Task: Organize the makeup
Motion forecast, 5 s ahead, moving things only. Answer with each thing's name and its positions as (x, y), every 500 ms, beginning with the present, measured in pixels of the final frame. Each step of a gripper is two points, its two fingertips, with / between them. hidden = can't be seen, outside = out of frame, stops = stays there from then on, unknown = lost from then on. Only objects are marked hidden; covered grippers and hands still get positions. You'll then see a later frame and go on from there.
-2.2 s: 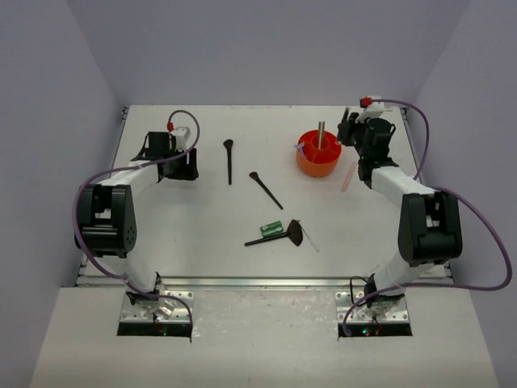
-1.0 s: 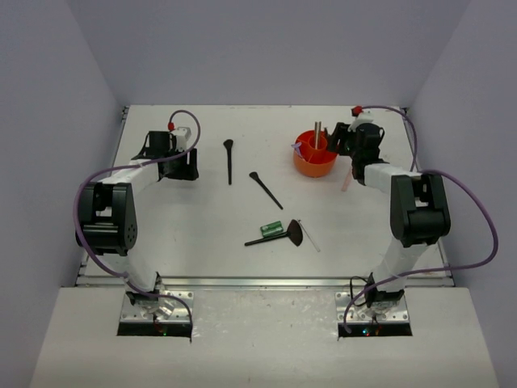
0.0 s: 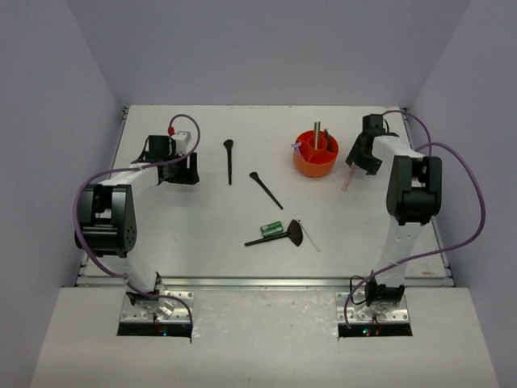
pink makeup stick: (349, 176) (351, 181) (357, 165) (358, 120) (337, 117) (328, 127) (320, 137) (319, 137) (319, 137) (319, 137) hidden
thin white makeup brush: (309, 235) (309, 235) (309, 235) (309, 235) (309, 235) (309, 235) (309, 235) (309, 235) (309, 235) (309, 235) (310, 211)
robot's left gripper: (184, 177)/(198, 179) (183, 177)/(197, 179) (183, 177)/(196, 179) (182, 177)/(196, 179) (181, 175)/(195, 178) (180, 176)/(194, 178) (181, 175)/(195, 178) (187, 159)/(200, 161) (191, 168)/(205, 169) stops
robot's right gripper: (352, 165)/(366, 172) (355, 172)/(363, 176) (362, 173)/(362, 173) (360, 105)/(360, 105) (336, 105)/(336, 105) (327, 125)/(330, 124) (325, 119)/(345, 116) (307, 212)/(323, 207) (304, 240)/(315, 237) (303, 233)/(312, 230) (309, 233)/(314, 232)

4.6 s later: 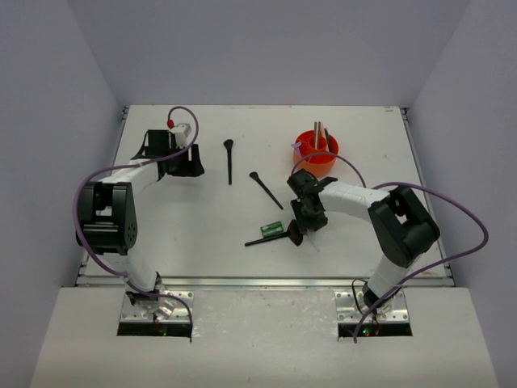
thin white makeup brush: (309, 235) (310, 205) (312, 175) (315, 145) (319, 116) (316, 130) hidden (313, 141) stops
black powder brush: (229, 162) (229, 162) (229, 162) (229, 162) (229, 162) (229, 162) (229, 162) (229, 162) (229, 162) (228, 162) (237, 143)
robot's left gripper: (190, 169)/(204, 171) (190, 169)/(204, 171) (190, 169)/(203, 171) (189, 166)/(203, 168) (185, 166)/(199, 168) (184, 167)/(197, 169) (186, 161)/(200, 162) (227, 148)/(239, 152) (225, 152)/(238, 157) (231, 158)/(232, 158) (233, 147)/(234, 147)
robot's right gripper: (304, 233)/(313, 230) (310, 231)/(312, 231) (316, 224)/(316, 224) (324, 120)/(324, 120) (319, 110)/(319, 110) (317, 127)/(317, 127) (311, 130)/(325, 128) (315, 121)/(335, 118) (321, 148)/(341, 144) (325, 152)/(344, 149) (311, 153)/(335, 147)

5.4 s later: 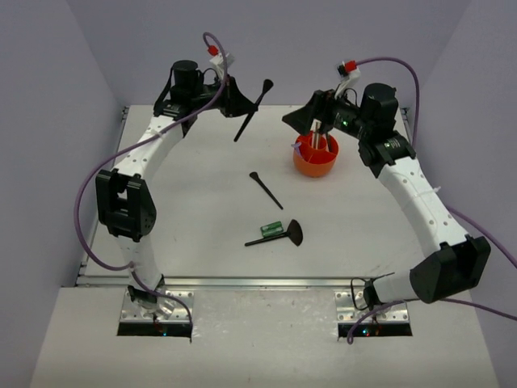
black powder brush: (254, 110) (265, 119) (271, 127) (297, 131) (325, 135) (332, 138) (333, 143) (335, 147) (337, 151) stops
slim black makeup brush: (266, 190) (266, 190) (266, 190) (266, 190) (266, 190) (266, 190) (266, 190) (266, 190) (266, 190) (268, 158) (271, 125)
robot's left gripper: (257, 108)/(258, 108) (275, 120)/(276, 121) (277, 123)/(277, 124) (272, 120)/(281, 129) (230, 136)/(246, 139) (207, 152)/(227, 157) (205, 155)/(226, 159) (199, 155)/(221, 160) (187, 157)/(209, 160) stops
robot's right gripper: (285, 117)/(303, 111) (274, 106)/(289, 110) (274, 113)/(281, 117) (281, 120)/(282, 121) (331, 124)/(333, 125) (333, 126)/(336, 126) (323, 135)/(347, 134) (254, 165)/(268, 156) (255, 189)/(267, 181) (264, 185)/(264, 185) (270, 119)/(270, 119)

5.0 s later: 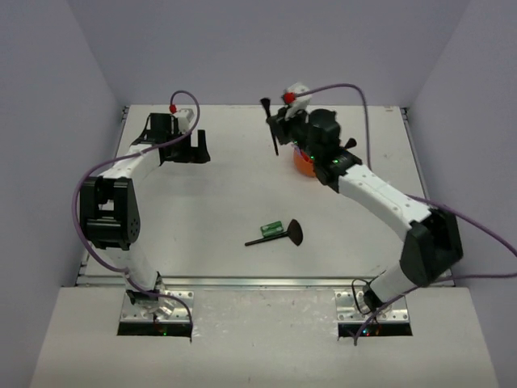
slim black makeup brush: (271, 125) (322, 119) (334, 131) (330, 140) (333, 149) stops
robot's right gripper: (270, 119)/(270, 119) (331, 122)/(331, 122) (337, 126)/(337, 126) (328, 131)/(336, 134) (313, 126)/(327, 129) (291, 213)/(302, 224) (284, 227)/(291, 239) (284, 233)/(289, 243) (286, 239)/(291, 247) (289, 236)/(293, 244) (287, 228)/(292, 237)

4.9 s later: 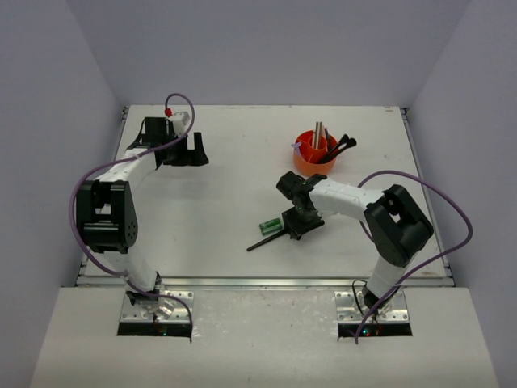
black fan brush: (278, 234) (278, 234) (278, 236) (280, 237) (284, 236) (291, 234) stops
robot's left gripper: (186, 160)/(208, 161) (186, 161)/(208, 163) (186, 161)/(208, 163) (186, 161)/(208, 163) (186, 161)/(208, 163) (186, 161)/(208, 163) (211, 168)/(228, 178) (237, 184)/(244, 204) (246, 213)/(249, 236) (252, 214)/(257, 238) (256, 218)/(261, 242)
robot's right gripper: (287, 228)/(292, 237) (282, 226)/(286, 235) (282, 228)/(286, 237) (285, 231)/(290, 239) (293, 234)/(294, 236) (299, 232)/(300, 233) stops

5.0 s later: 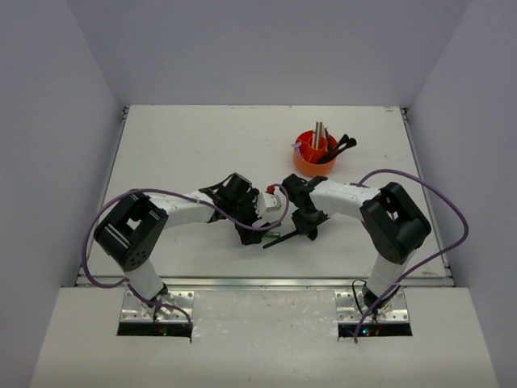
black fan brush: (293, 234) (295, 234) (305, 230) (319, 211) (331, 165) (328, 132) (325, 127) (323, 138) (323, 142) hidden hidden
robot's right gripper: (301, 231)/(302, 233) (303, 232)/(304, 233) (312, 231)/(313, 232) (327, 209)/(329, 210) (339, 136)/(341, 137) (327, 108)/(329, 108) (329, 118)/(331, 118) (327, 129)/(329, 130) (335, 131)/(337, 131) (341, 126)/(342, 126) (336, 125)/(338, 125)

